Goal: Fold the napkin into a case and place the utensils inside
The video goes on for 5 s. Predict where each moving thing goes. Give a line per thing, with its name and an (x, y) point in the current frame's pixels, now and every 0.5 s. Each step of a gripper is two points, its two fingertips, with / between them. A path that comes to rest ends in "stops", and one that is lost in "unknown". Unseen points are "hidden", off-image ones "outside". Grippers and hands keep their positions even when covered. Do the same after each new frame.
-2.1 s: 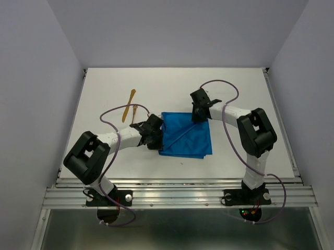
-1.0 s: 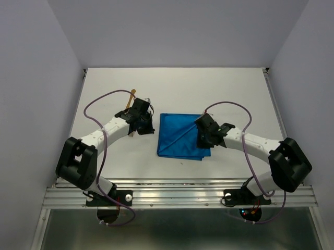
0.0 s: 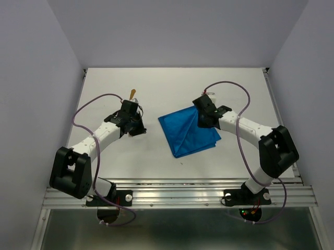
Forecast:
robot's left gripper: (145, 132)/(145, 132) (139, 129)/(139, 129) (132, 132)/(132, 132) (134, 134)/(134, 134) (137, 137)/(148, 130) (151, 137)/(161, 130) (160, 131)/(167, 126) (162, 130)/(166, 126) (164, 128)/(164, 128) stops
robot's right gripper: (202, 124)/(203, 124) (174, 143)/(180, 141) (170, 148)/(176, 145) (172, 148)/(173, 147) (175, 148)/(175, 148) (173, 146)/(173, 146) (174, 146)/(174, 146) (176, 146)/(176, 146) (174, 149)/(178, 147) (167, 153)/(177, 146) (166, 154)/(174, 148)

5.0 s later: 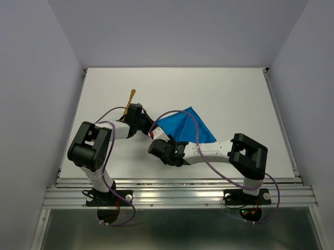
blue napkin: (184, 135) (183, 135) (180, 134) (154, 127) (121, 128) (127, 126) (146, 129) (132, 129) (111, 133) (137, 137) (134, 132)
gold fork: hidden hidden (133, 121) (132, 121) (128, 120) (121, 119) stops
robot's left gripper: (161, 128)/(161, 128) (161, 128)/(161, 128) (160, 124)/(160, 124) (142, 107)/(142, 107) (107, 105)/(107, 105) (124, 101)/(124, 101) (157, 110)/(157, 110) (125, 103)/(125, 103) (105, 104)/(105, 104) (146, 112)/(146, 112) (126, 105)/(126, 105)
robot's right gripper: (166, 154)/(174, 148) (167, 150)/(171, 147) (166, 146)/(166, 146) (143, 134)/(143, 134) (113, 134)/(113, 134) (135, 131)/(135, 131) (166, 135)/(166, 135) (134, 130)/(134, 130) (111, 136)/(111, 136) (150, 140)/(150, 140) (130, 135)/(130, 135)

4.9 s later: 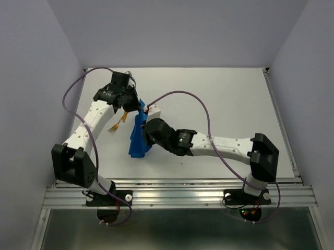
blue napkin: (141, 132) (108, 133) (131, 139) (150, 141) (155, 141) (157, 141) (159, 142) stops
robot's left gripper: (141, 107)/(141, 107) (87, 98)/(87, 98) (137, 113)/(137, 113) (164, 119)/(164, 119) (170, 121)/(170, 121) (173, 121)/(173, 121) (169, 108)/(177, 106) (169, 102)/(176, 100) (166, 121)/(166, 121) (182, 154)/(182, 154) (185, 161)/(185, 161)
robot's right gripper: (141, 136)/(141, 136) (92, 134)/(92, 134) (144, 141)/(144, 141) (170, 144)/(170, 144) (177, 146)/(177, 146) (180, 145)/(180, 145) (178, 153)/(185, 151) (183, 146)/(195, 145) (182, 134)/(184, 135) (182, 137)/(183, 137) (182, 138)/(183, 138)

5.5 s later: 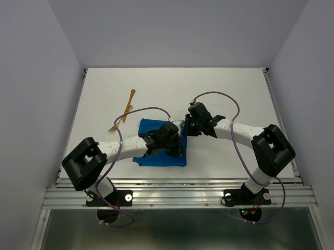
blue napkin: (162, 143) (162, 143) (162, 143) (163, 142) (165, 141) (168, 139) stops
robot's left gripper: (184, 155)/(184, 155) (158, 141)/(158, 141) (145, 133)/(145, 133) (142, 128)/(142, 128) (142, 129)/(142, 129) (146, 120)/(146, 120) stops
robot's right gripper: (183, 133)/(185, 133) (183, 124)/(185, 124) (184, 123)/(192, 124) (188, 126)/(188, 126) (190, 119)/(194, 119) (192, 119)/(194, 119) (175, 122)/(178, 121) (160, 117)/(165, 114) (151, 118)/(156, 113) (151, 121)/(154, 117) (152, 118)/(152, 118)

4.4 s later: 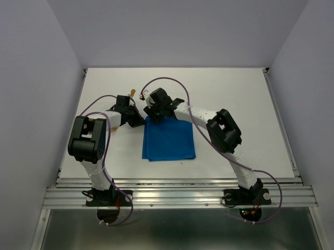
robot's left gripper: (146, 123)/(146, 123) (146, 123)/(146, 123) (146, 123)/(146, 123) (145, 123)/(145, 123) (144, 124)/(144, 124) (144, 124)/(144, 124) (145, 124)/(145, 124) (145, 124)/(145, 124) (145, 124)/(145, 124) (144, 120)/(144, 120) (156, 110)/(156, 110)
robot's right gripper: (151, 121)/(154, 117) (152, 118)/(152, 118) (152, 117)/(152, 117) (151, 118)/(156, 113) (174, 117)/(175, 117) (191, 149)/(191, 149) (194, 154)/(194, 154) (189, 153)/(189, 153) (191, 154)/(191, 154) (195, 125)/(195, 125) (200, 120)/(201, 120)

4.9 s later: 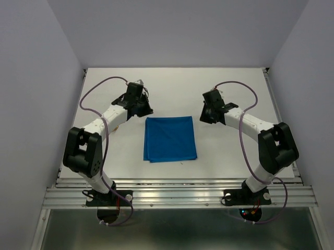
blue napkin: (170, 140) (170, 140) (170, 140) (170, 140) (169, 139) (168, 138) (169, 140) (171, 144) (171, 145) stops
robot's left gripper: (152, 112)/(152, 112) (148, 119)/(148, 119) (138, 125)/(138, 125) (126, 123)/(127, 123) (116, 122)/(117, 122) (118, 126)/(119, 126) (119, 128)/(120, 127) (121, 135)/(130, 129) (131, 143)/(140, 135) (135, 143)/(142, 135) (138, 143)/(145, 135)
robot's right gripper: (201, 120)/(202, 120) (194, 128)/(196, 128) (193, 137)/(201, 137) (164, 125)/(176, 123) (144, 121)/(158, 119) (145, 123)/(157, 120) (149, 122)/(151, 122) (146, 136)/(146, 136) (142, 144)/(142, 144) stops

